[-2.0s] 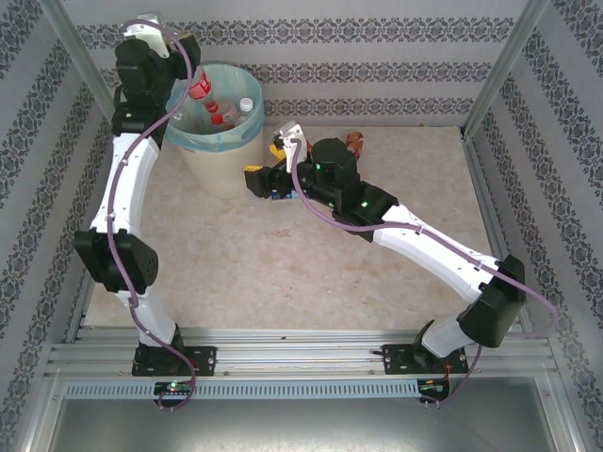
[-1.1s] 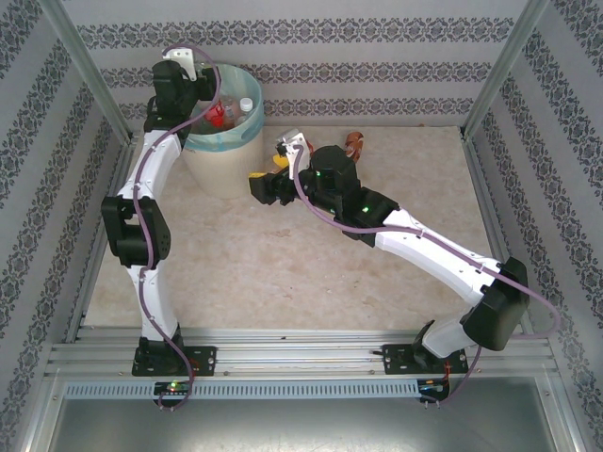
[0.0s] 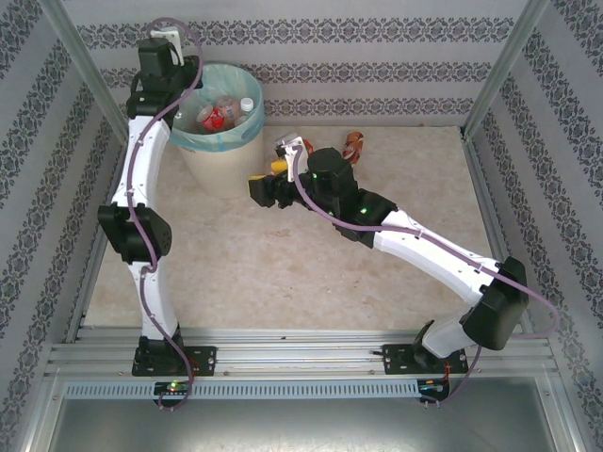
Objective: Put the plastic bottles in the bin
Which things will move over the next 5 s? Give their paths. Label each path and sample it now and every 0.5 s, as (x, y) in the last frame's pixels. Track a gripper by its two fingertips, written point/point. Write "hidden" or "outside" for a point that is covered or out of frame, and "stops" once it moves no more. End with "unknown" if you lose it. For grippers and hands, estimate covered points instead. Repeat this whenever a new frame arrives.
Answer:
robot's left gripper: (183, 63)/(191, 62) (172, 80)/(174, 80) (180, 84)/(181, 84) (180, 87)/(181, 87) (171, 78)/(189, 74) (171, 76)/(177, 75) (204, 103)/(208, 102) (203, 91)/(208, 89) (228, 107)/(245, 112) (266, 172)/(283, 188) (259, 165)/(281, 180)
robot's right gripper: (249, 180)/(271, 168) (245, 186)/(266, 174) (244, 188)/(265, 177) (244, 189)/(265, 178) (265, 177)/(294, 166) (322, 153)/(351, 153) (322, 169)/(349, 172) (318, 177)/(345, 180) (323, 188)/(350, 190) (326, 202)/(347, 203) (334, 207)/(351, 208)

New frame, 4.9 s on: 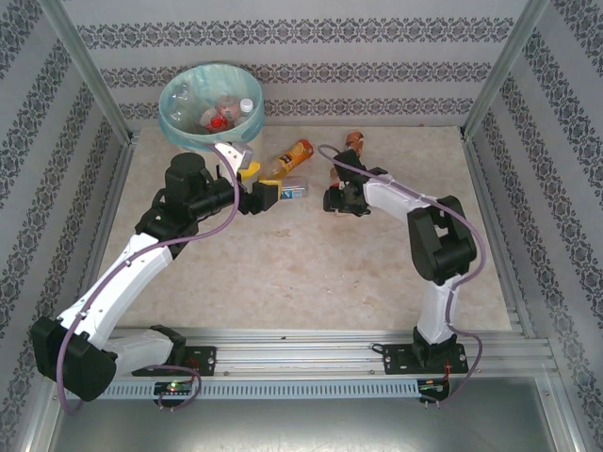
clear bottle with orange label: (336, 190) (333, 185) (309, 193) (302, 196) (299, 188) (268, 131) (219, 82) (221, 93) (221, 96) (218, 99) (217, 100)
robot's left gripper: (261, 167)/(281, 184) (267, 148)/(288, 167) (288, 148)/(292, 167) (292, 151)/(292, 166) (287, 152)/(288, 161) (244, 85)/(255, 94) (186, 41)/(201, 42) (205, 60)/(217, 61) (203, 61)/(215, 62) (193, 64)/(205, 64) (194, 66)/(207, 66)
robot's right gripper: (331, 206)/(348, 207) (327, 208)/(343, 203) (307, 218)/(318, 202) (301, 225)/(311, 207) (296, 227)/(314, 199) (307, 196)/(337, 167) (301, 195)/(329, 169) (314, 202)/(341, 176) (312, 205)/(339, 179) stops

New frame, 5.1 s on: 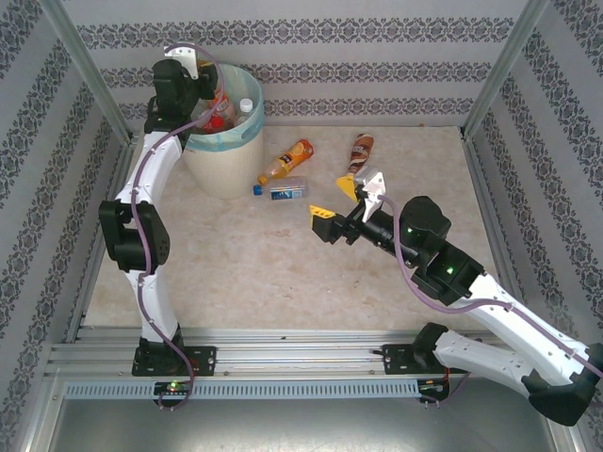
clear bottle with orange label: (217, 101) (225, 99) (225, 112) (225, 112) (223, 118) stops
robot's left gripper: (196, 66)/(208, 66) (201, 66)/(213, 65) (204, 105)/(215, 105) (204, 102)/(215, 102) (179, 44)/(201, 44) (219, 103)/(239, 106) (292, 183)/(308, 197) (303, 212)/(317, 229) (301, 211)/(318, 230) (299, 207)/(318, 227) (300, 181)/(323, 198)
robot's right gripper: (310, 207)/(335, 184) (303, 210)/(327, 187) (298, 213)/(322, 190) (298, 214)/(321, 191) (292, 211)/(316, 189) (309, 165)/(340, 159) (345, 152)/(369, 157) (342, 162)/(361, 166) (347, 166)/(363, 170) (351, 171)/(362, 174) (357, 182)/(365, 184)

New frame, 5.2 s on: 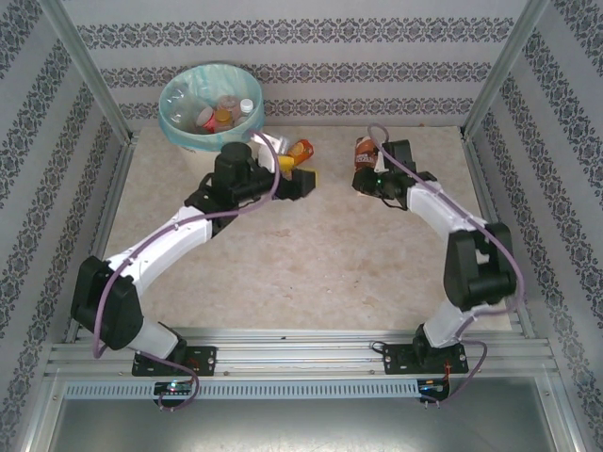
brown coffee bottle: (366, 164) (332, 167) (299, 170) (277, 159) (238, 96) (211, 70) (207, 79) (215, 97) (220, 101) (223, 105) (223, 105)
robot's left gripper: (293, 161)/(317, 173) (291, 149)/(308, 153) (296, 151)/(304, 155) (270, 134)/(278, 139) (223, 74)/(238, 77) (194, 51)/(212, 51) (193, 63)/(214, 64) (194, 62)/(213, 63) (197, 68)/(205, 68) (212, 91)/(219, 91) (213, 85)/(227, 84)
robot's right gripper: (356, 182)/(364, 184) (312, 191)/(320, 189) (295, 198)/(301, 195) (294, 197)/(310, 186) (291, 169)/(311, 156) (272, 144)/(295, 136) (270, 150)/(292, 143) (263, 155)/(285, 150) (263, 156)/(284, 151) (262, 158)/(283, 153) (262, 164)/(285, 154)

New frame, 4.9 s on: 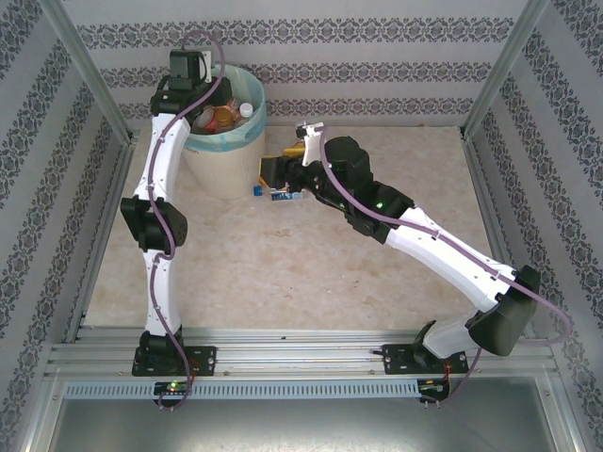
clear bottle with blue cap: (283, 188) (283, 188) (283, 188) (283, 188) (283, 188) (282, 190) (285, 197) (297, 191) (300, 184) (293, 189) (283, 157)
robot's left gripper: (212, 89)/(225, 88) (185, 72)/(207, 72) (233, 187)/(253, 196) (243, 232)/(267, 240) (254, 232)/(275, 240) (246, 217)/(270, 224) (231, 215)/(258, 219) (236, 168)/(265, 178) (271, 165)/(285, 178) (279, 165)/(282, 171) (269, 138)/(274, 141)
robot's right gripper: (262, 160)/(283, 154) (287, 162)/(308, 152) (280, 202)/(292, 180) (286, 202)/(295, 179) (282, 194)/(289, 170) (290, 204)/(295, 184) (297, 208)/(299, 195) (317, 214)/(322, 201) (306, 203)/(313, 188) (298, 214)/(303, 198) (290, 209)/(309, 175)

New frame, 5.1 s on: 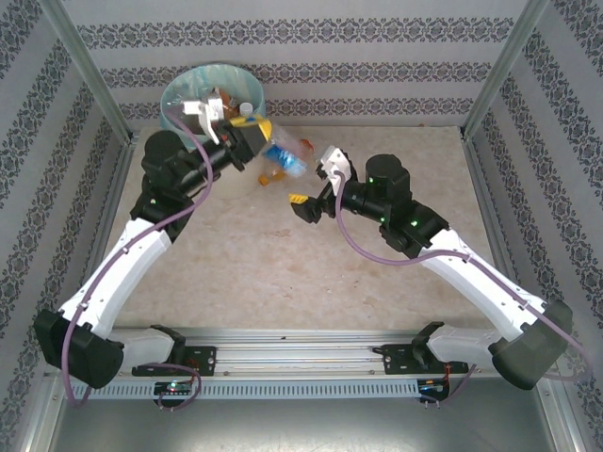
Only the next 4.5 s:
clear bottle with blue cap: (281, 149) (257, 120) (234, 91) (231, 89) (234, 93) stops
robot's left gripper: (261, 119)/(267, 122) (208, 62)/(218, 61) (202, 45)/(212, 45) (220, 67)/(229, 68) (225, 80)/(234, 81) (222, 80)/(233, 80) (189, 48)/(211, 48) (191, 116)/(210, 116) (234, 178)/(256, 197) (248, 199)/(270, 222)
robot's right gripper: (290, 196)/(313, 164) (279, 202)/(303, 171) (273, 211)/(296, 179) (275, 213)/(298, 181) (271, 220)/(293, 187) (271, 219)/(293, 187) (265, 211)/(289, 181) (285, 149)/(315, 145) (286, 139)/(312, 146) (289, 147)/(313, 157)

